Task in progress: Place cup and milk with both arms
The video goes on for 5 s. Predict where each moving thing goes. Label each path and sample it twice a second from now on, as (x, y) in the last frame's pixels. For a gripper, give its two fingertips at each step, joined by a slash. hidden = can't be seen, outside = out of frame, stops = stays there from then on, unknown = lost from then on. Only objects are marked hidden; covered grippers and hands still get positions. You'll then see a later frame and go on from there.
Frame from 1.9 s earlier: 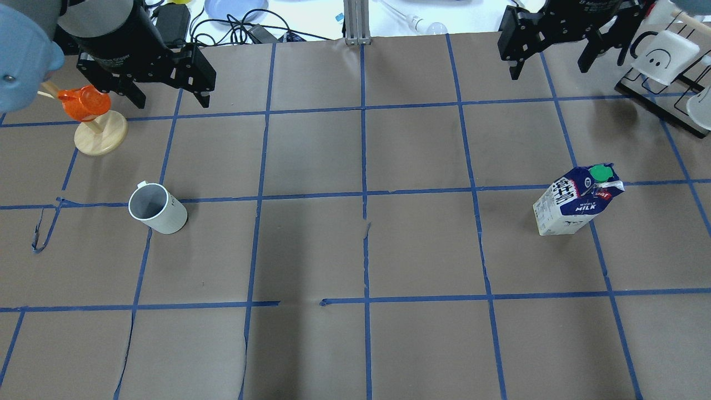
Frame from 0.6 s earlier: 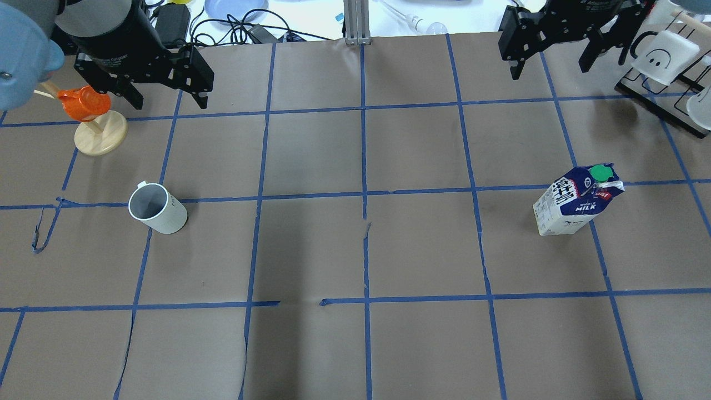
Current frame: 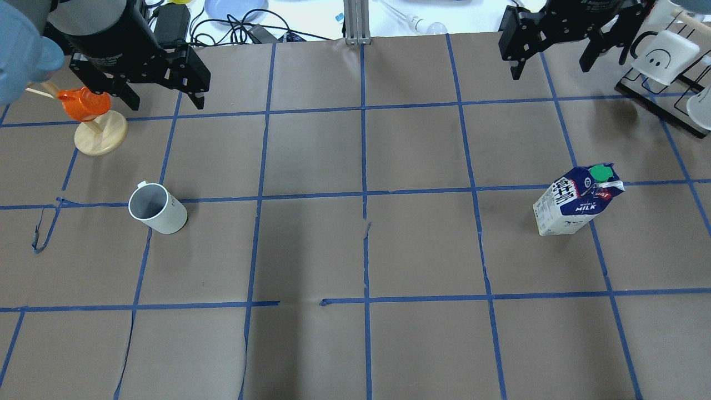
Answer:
white mug: (158, 208) (158, 208) (158, 208) (158, 208) (158, 208) (159, 209) (175, 193) (227, 181) (286, 162) (339, 136) (355, 134)
robot's left gripper: (140, 106)/(199, 104) (140, 110)/(199, 108) (111, 135)/(165, 132) (134, 189)/(177, 184) (156, 211)/(194, 206) (170, 211)/(186, 209) (181, 192)/(183, 192) (242, 170)/(244, 169) (315, 166)/(317, 166) (356, 126)/(358, 126) (370, 125)/(372, 124)

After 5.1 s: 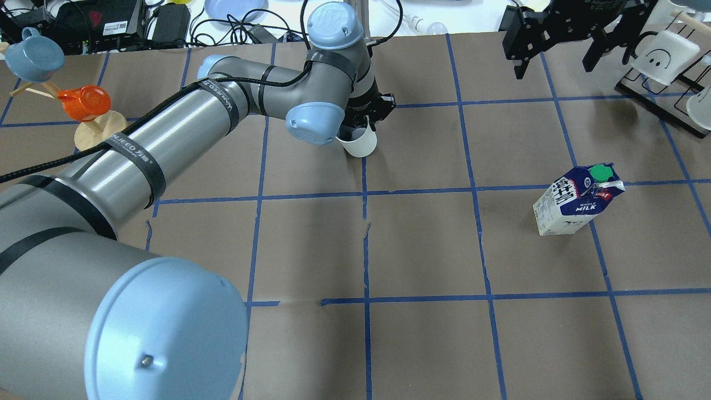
blue and white milk carton: (577, 200) (577, 200) (577, 200) (577, 200) (577, 200) (578, 192) (579, 184) (565, 164) (516, 117) (450, 114) (405, 129)
robot's left gripper: (369, 126)/(371, 126) (363, 123)/(372, 121) (303, 101)/(341, 93) (203, 86)/(252, 84) (137, 89)/(197, 90) (137, 97)/(196, 96) stops
robot's right gripper: (520, 73)/(583, 67) (519, 79)/(579, 73) (540, 102)/(594, 97) (574, 150)/(625, 142) (574, 179)/(624, 171) (573, 187)/(617, 180) (583, 186)/(605, 182) (577, 149)/(598, 145) (519, 98)/(539, 94) (448, 95)/(467, 95) (398, 115)/(417, 116)

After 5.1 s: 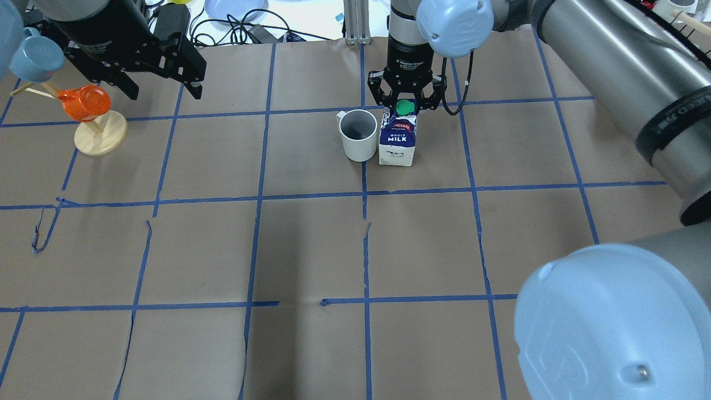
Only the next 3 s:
robot's right gripper: (394, 118)/(412, 119) (390, 123)/(410, 124) (391, 121)/(413, 122) (380, 87)/(426, 90) (397, 70)/(453, 72) (425, 124)/(485, 125) (455, 118)/(516, 120)

